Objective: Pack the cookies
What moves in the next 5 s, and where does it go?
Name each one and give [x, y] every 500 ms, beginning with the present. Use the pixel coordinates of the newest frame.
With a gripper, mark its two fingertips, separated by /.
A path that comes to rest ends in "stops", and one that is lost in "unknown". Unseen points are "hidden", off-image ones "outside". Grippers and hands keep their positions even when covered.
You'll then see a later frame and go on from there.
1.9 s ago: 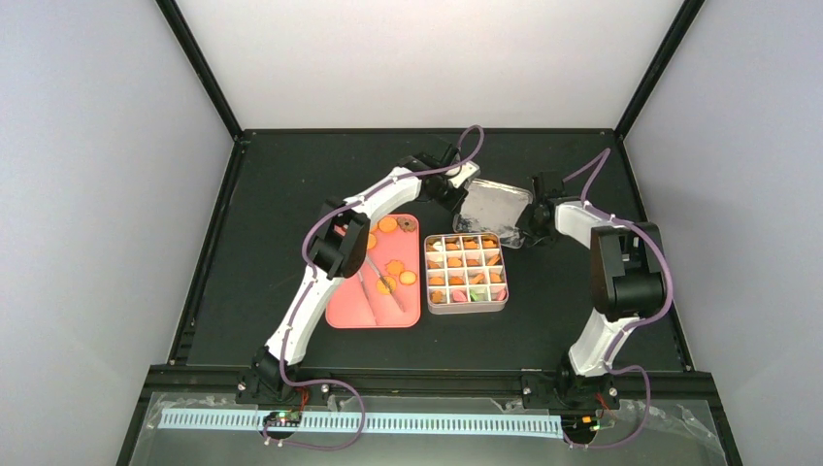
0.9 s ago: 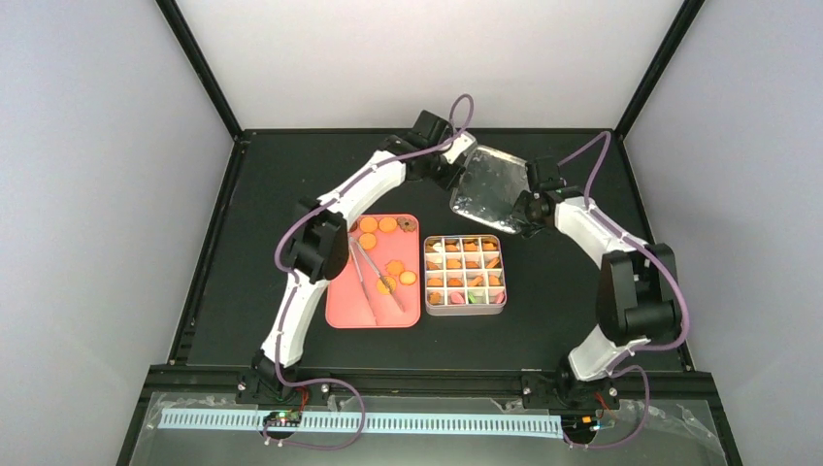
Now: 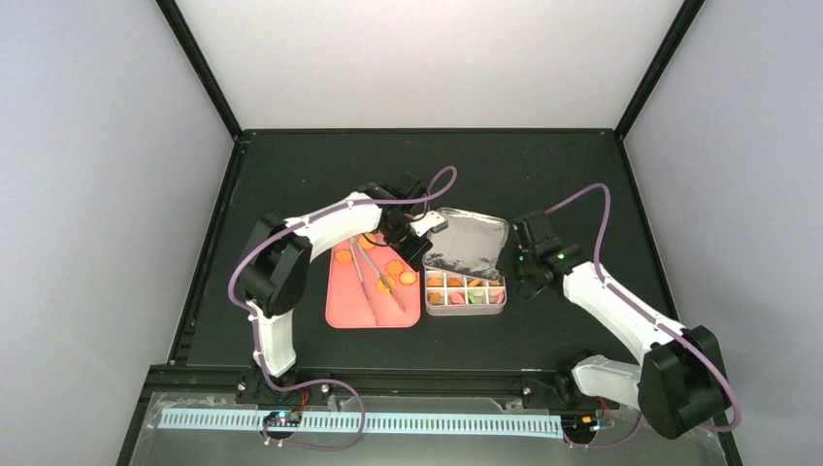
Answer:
pink tin lid with bunny picture and silver underside: [465, 243] [462, 259] [464, 265] [467, 266] [468, 267] [470, 266] [473, 261] [484, 231] [496, 233] [484, 247] [465, 262]
left gripper: [428, 257]/[420, 265] [426, 271]/[419, 278] [427, 276]/[421, 283] [428, 276]/[421, 284] [429, 269]/[422, 277] [433, 261]/[427, 269] [437, 264]/[429, 272] [422, 251]/[414, 259] [374, 218]/[369, 226] [360, 219]/[355, 227] [360, 220]/[355, 228]
right gripper: [507, 266]/[513, 272] [499, 282]/[504, 288] [498, 289]/[503, 295] [499, 282]/[505, 286] [495, 265]/[501, 269] [488, 262]/[494, 266] [491, 256]/[496, 261] [501, 226]/[506, 231] [499, 251]/[507, 255] [474, 243]/[472, 254] [456, 263]/[454, 272]

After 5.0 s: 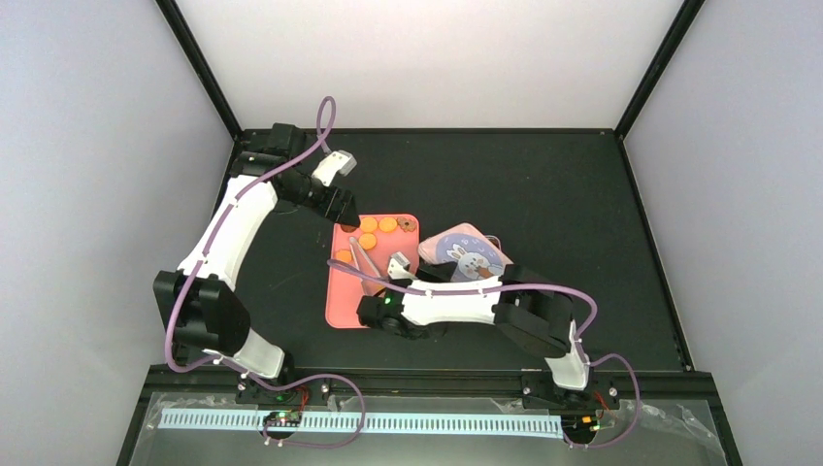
pink tin lid with bunny picture and silver underside: [464, 263] [460, 272] [462, 274] [462, 276] [458, 280] [458, 282] [459, 280] stops
left gripper: [360, 220]/[355, 228] [363, 224]/[357, 232] [368, 234]/[361, 242] [393, 253]/[386, 261] [418, 266]/[411, 274] [423, 272]/[417, 280] [425, 280]/[418, 289] [427, 290]/[419, 299] [428, 298]/[420, 307] [429, 306]/[422, 315] [430, 299]/[423, 308]
right gripper: [455, 264]/[453, 273] [449, 281]/[446, 288] [447, 281]/[445, 290] [452, 271]/[454, 279] [460, 277]/[462, 299] [480, 274]/[476, 302] [493, 259]/[487, 286] [493, 243]/[488, 267] [492, 236]/[487, 259] stops

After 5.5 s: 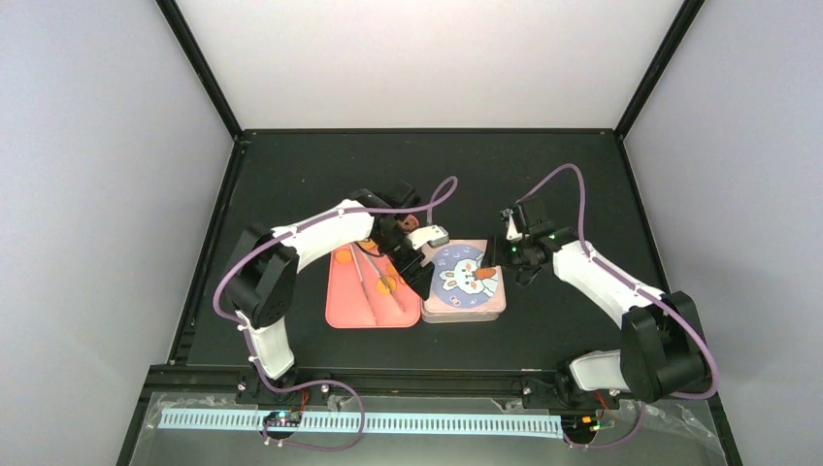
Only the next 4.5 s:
left gripper: [431, 291]/[424, 300] [435, 282]/[430, 291] [433, 281]/[429, 289] [432, 281]/[427, 288] [430, 269]/[424, 277] [434, 260]/[429, 268] [436, 258]/[430, 265] [386, 204]/[380, 215] [326, 243]/[321, 255] [333, 249]/[328, 262]
right gripper: [489, 243]/[482, 266] [487, 246]/[477, 271] [487, 242]/[477, 265] [484, 237]/[477, 259] [486, 231]/[480, 251] [490, 237]/[482, 257] [486, 229]/[476, 251] [504, 203]/[497, 227] [554, 215]/[551, 239] [562, 229]/[557, 246]

